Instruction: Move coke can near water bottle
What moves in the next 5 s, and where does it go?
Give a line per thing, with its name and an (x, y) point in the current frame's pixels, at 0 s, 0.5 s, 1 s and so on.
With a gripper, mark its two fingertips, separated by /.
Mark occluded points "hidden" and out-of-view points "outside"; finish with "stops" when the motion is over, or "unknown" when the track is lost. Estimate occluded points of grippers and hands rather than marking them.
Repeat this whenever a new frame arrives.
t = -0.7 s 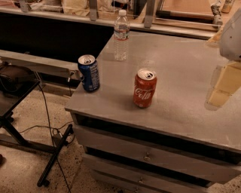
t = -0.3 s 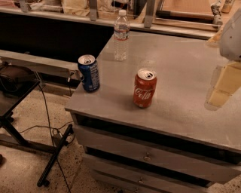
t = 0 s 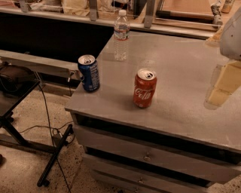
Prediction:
robot gripper: (210, 105)/(206, 43) (197, 100)/(191, 43) (185, 95)/(176, 43) (175, 92)/(167, 41) (169, 90)/(165, 38) (156, 90)/(157, 44) (150, 94)/(153, 53) (147, 98)/(150, 59) (145, 99)/(147, 61) (143, 98)/(144, 64) (139, 92)/(140, 68)

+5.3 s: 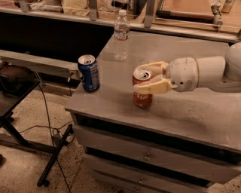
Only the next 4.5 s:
red coke can: (143, 88) (139, 76) (136, 64) (133, 55) (134, 47) (139, 40) (141, 42) (142, 45) (142, 49) (139, 50)
robot gripper: (136, 89)/(138, 70) (132, 77)/(135, 58) (129, 65)/(132, 46) (125, 55)/(128, 36) (126, 46)/(130, 29) (131, 38)/(134, 24) (133, 39)/(137, 26) (134, 42)/(138, 30) (134, 45)/(139, 34) (132, 47)/(144, 32)

